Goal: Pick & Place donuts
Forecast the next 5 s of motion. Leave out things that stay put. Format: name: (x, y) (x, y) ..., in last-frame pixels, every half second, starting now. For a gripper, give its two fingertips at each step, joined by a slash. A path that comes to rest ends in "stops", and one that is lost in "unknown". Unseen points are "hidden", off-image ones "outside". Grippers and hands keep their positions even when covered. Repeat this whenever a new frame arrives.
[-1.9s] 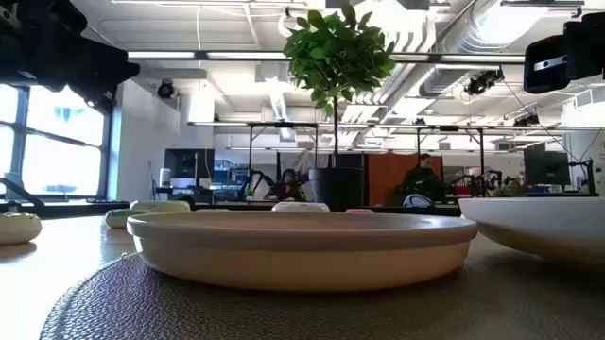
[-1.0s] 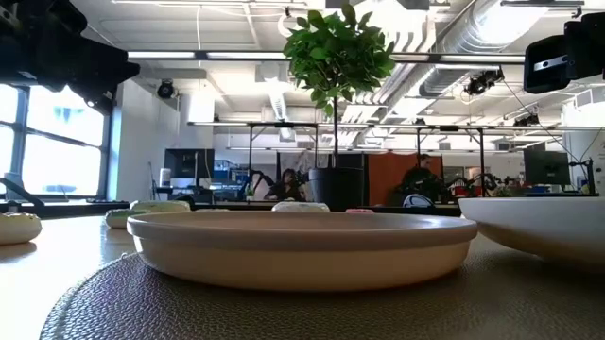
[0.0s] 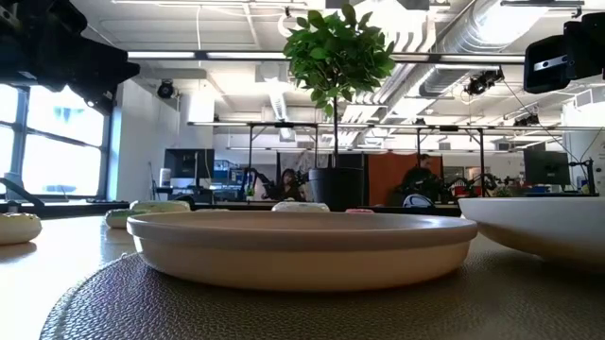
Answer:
large glazed donut: hidden hidden hidden hidden hidden hidden hidden hidden hidden (513, 73) (531, 122)
robot's left gripper: (137, 73)/(127, 62) (137, 73)/(127, 62) (137, 73)/(127, 62) (137, 73)/(127, 62) (142, 76)/(132, 66) (153, 80)/(150, 71) (154, 60)/(155, 51) (154, 62)/(155, 55) stops
robot's right gripper: (585, 23)/(571, 28) (585, 22)/(571, 28) (585, 23)/(571, 28) (584, 23)/(572, 28) outside/(567, 7) (528, 19)/(521, 24) (498, 31)/(489, 42) (595, 177)/(583, 184) outside (526, 76)/(524, 78) outside

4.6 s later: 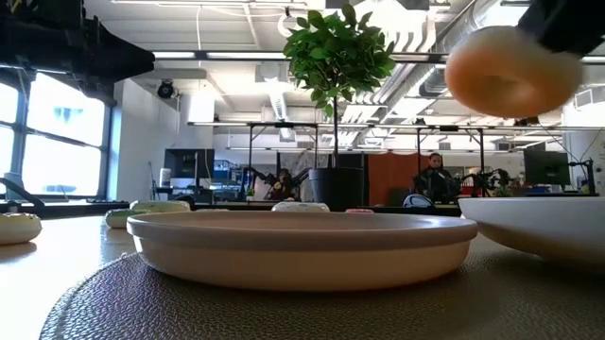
large glazed donut: (513, 73) (535, 134) (557, 195) (565, 219) (565, 219) (565, 219) (565, 219) (565, 219) (565, 219) hidden hidden
large white donut with blue drizzle: (301, 212) (301, 212) (301, 212) (301, 212) (299, 212) (321, 165) (381, 97) (521, 82) (575, 109) (567, 180) (558, 185)
robot's left gripper: (154, 64)/(155, 57) (155, 66)/(155, 59) (155, 66)/(155, 59) (155, 59)/(155, 50) (155, 60)/(155, 51) (153, 75)/(155, 67) (158, 71)/(162, 65) (159, 84)/(164, 79) (159, 86)/(164, 81) (159, 87)/(164, 81) (160, 93)/(163, 86)
robot's right gripper: (540, 59)/(538, 60) outside outside (383, 101)/(382, 102) (294, 200)/(297, 197) (298, 202)/(298, 201) (373, 77)/(373, 77) (557, 37)/(552, 40) outside outside outside/(560, 154)

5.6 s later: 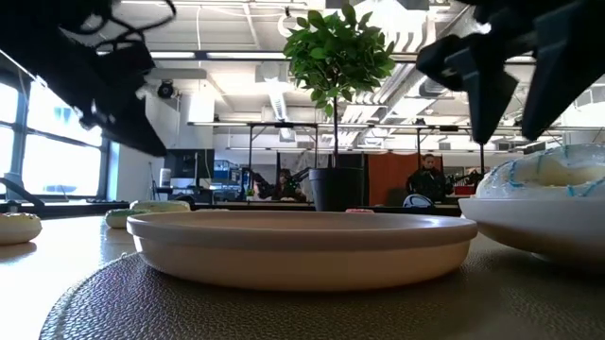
large pale green donut: (161, 210) (161, 205) (162, 203) (178, 182) (247, 94) (266, 93) (264, 102) (278, 99) (330, 107) (478, 88) (601, 66)
robot's left gripper: (163, 154)/(168, 154) (159, 200)/(163, 202) (155, 205)/(157, 207) (185, 181)/(185, 181) (232, 83)/(232, 83) (257, 67)/(257, 66) (255, 79)/(255, 78) (263, 74)/(263, 72) (272, 104)/(272, 91) (272, 107)/(274, 98) (273, 106)/(279, 98)
robot's right gripper: (528, 135)/(485, 139) (459, 154)/(435, 152) (438, 161)/(419, 157) (361, 128)/(346, 118) (297, 59)/(287, 49) (289, 85)/(274, 70) (284, 92)/(274, 78) (285, 96)/(277, 85) (315, 124)/(313, 121) (505, 47)/(497, 47) outside

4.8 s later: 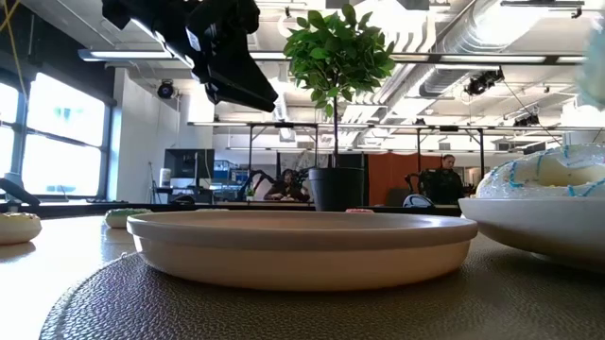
large pale green donut: (601, 66) hidden hidden hidden hidden (594, 156) stops
robot's left gripper: (273, 107)/(275, 98) (276, 102)/(283, 93) (276, 102)/(283, 93) (276, 102)/(283, 94) (276, 102)/(283, 94) (277, 102)/(283, 92) (278, 98)/(285, 87) (232, 34)/(237, 27) (168, 53)/(175, 51) (165, 71)/(172, 69) (167, 71)/(173, 68)
robot's right gripper: outside outside outside outside outside outside outside/(564, 55) (497, 155)/(491, 151) (463, 195)/(467, 191) (462, 199)/(473, 199) (467, 224)/(478, 220)

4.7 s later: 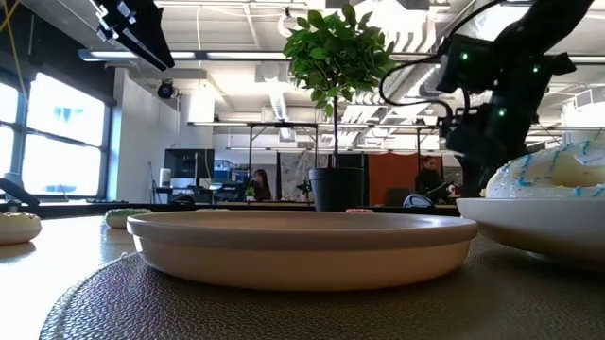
small pink donut with white drizzle: hidden hidden (404, 165) (375, 176) (346, 187) (324, 197) (330, 204) (329, 207) (320, 212) stops
robot's left gripper: (167, 69)/(174, 67) (167, 73)/(172, 69) (184, 81)/(191, 77) (208, 80)/(213, 73) (207, 81)/(211, 74) (207, 81)/(211, 73) (211, 85)/(213, 75) (237, 123)/(237, 112) (239, 114)/(243, 107) (237, 116)/(241, 110) (233, 120)/(236, 114)
robot's right gripper: (466, 208)/(477, 206) (465, 223)/(473, 221) (390, 168)/(390, 169) (305, 133)/(305, 136) (301, 194)/(301, 199) (322, 178)/(313, 198) (322, 202)/(312, 214) (304, 200)/(297, 207) (321, 145)/(318, 148) (352, 197)/(357, 194) (354, 214)/(357, 212)

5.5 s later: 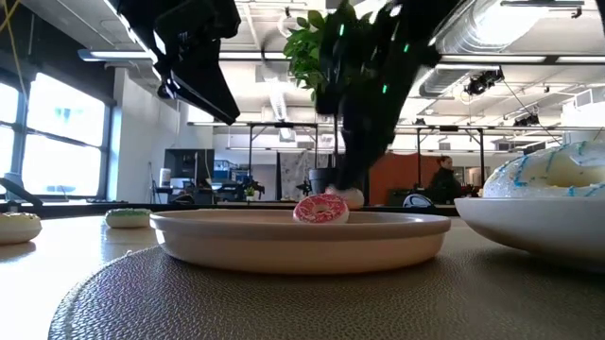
small pink donut: (344, 197) (358, 166) (362, 178) (362, 200) (363, 223) stops
small green donut: (129, 218) (129, 218) (129, 218) (129, 218) (129, 218) (129, 218) (128, 216) (213, 133) (222, 167) (232, 201) (237, 222)
robot's left gripper: (233, 120)/(236, 114) (234, 119)/(237, 113) (215, 115)/(214, 106) (180, 121)/(176, 115) (153, 132)/(154, 127) (137, 152)/(140, 153) (115, 218)/(121, 221) (201, 130)/(201, 130) (231, 186)/(230, 187) (240, 163)/(229, 163) (208, 125)/(210, 128)
robot's right gripper: (342, 190)/(342, 190) (372, 142)/(372, 142) (371, 187)/(370, 187) (373, 193)/(369, 193) (341, 145)/(332, 149) (241, 142)/(242, 145) (262, 138)/(262, 141) (365, 61)/(360, 68) (390, 47)/(384, 56) (396, 39)/(388, 49) (398, 40)/(390, 49)

